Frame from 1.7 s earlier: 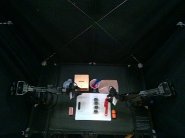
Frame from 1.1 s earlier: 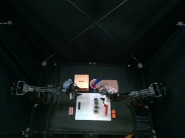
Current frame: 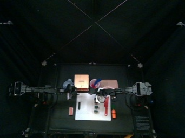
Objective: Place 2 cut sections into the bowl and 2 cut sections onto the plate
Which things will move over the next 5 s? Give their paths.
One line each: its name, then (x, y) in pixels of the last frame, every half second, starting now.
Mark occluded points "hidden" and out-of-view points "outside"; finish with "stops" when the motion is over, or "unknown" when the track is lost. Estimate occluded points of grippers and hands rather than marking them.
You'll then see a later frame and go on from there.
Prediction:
sushi roll piece: (96, 100) (96, 100) (99, 97) (107, 90) (112, 85) (113, 85) (113, 85) (113, 85) (113, 85) (113, 85) hidden
sushi roll piece: (96, 103) (96, 103) (96, 103) (96, 103) (96, 103) (96, 103) (96, 103) (96, 103) (96, 103) (96, 103) (102, 95)
robot's right gripper: (95, 97) (95, 98) (95, 98) (104, 92) (112, 84) (112, 85) (107, 95) (96, 100) (95, 101) (96, 101) (106, 91)

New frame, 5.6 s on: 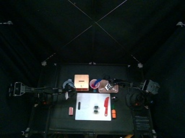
sushi roll piece: (108, 86) (108, 87) (108, 87) (108, 87) (108, 87) hidden hidden hidden (111, 88) stops
sushi roll piece: (96, 107) (96, 107) (96, 107) (96, 107) (96, 107) (100, 99) (106, 88) stops
robot's right gripper: (107, 87) (107, 85) (102, 96) (97, 105) (96, 106) (98, 104) (105, 88) (105, 88) (105, 89) (98, 106) (95, 111)

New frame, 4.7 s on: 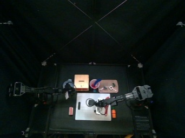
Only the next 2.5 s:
sushi roll piece: (96, 111) (96, 111) (99, 111) (106, 92) (104, 91) (103, 90)
robot's right gripper: (96, 108) (96, 112) (98, 110) (105, 92) (103, 90) (104, 87)

